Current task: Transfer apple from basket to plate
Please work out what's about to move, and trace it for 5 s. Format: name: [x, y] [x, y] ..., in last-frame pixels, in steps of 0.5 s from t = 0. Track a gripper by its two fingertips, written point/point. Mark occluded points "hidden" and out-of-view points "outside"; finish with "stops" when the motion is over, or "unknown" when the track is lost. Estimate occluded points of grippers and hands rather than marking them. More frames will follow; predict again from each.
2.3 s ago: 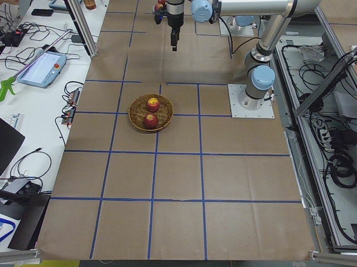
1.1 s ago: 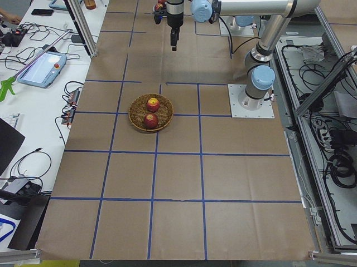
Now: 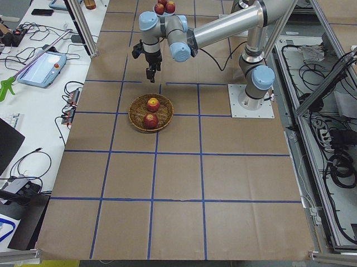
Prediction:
red-yellow apple: [153, 105] [153, 105] [153, 105] [152, 91] [151, 74] [150, 61] [153, 57] [155, 52] stops
right gripper: [152, 82]/[150, 78] [150, 95]/[149, 89] [147, 107]/[148, 101] [146, 96]/[148, 90] [146, 78]/[147, 72] [147, 65]/[148, 59] [150, 60]/[151, 54] [153, 55]/[153, 50] [153, 48]/[152, 43] [152, 41]/[150, 35] [157, 40]/[155, 34]

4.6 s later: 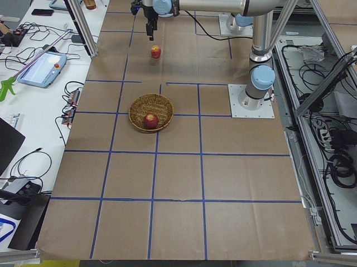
red-yellow apple: [156, 52] [156, 52] [156, 52] [156, 52] [156, 52] [156, 52] [155, 43] [153, 24] hidden hidden hidden
right gripper: [152, 40]/[150, 34] [157, 40]/[156, 34] [163, 39]/[161, 34] stops
left gripper: outside outside [156, 26]/[156, 22] [156, 31]/[156, 27] [156, 41]/[155, 36] [155, 51]/[155, 46] [154, 47]/[154, 42] [152, 28]/[153, 23] outside outside outside

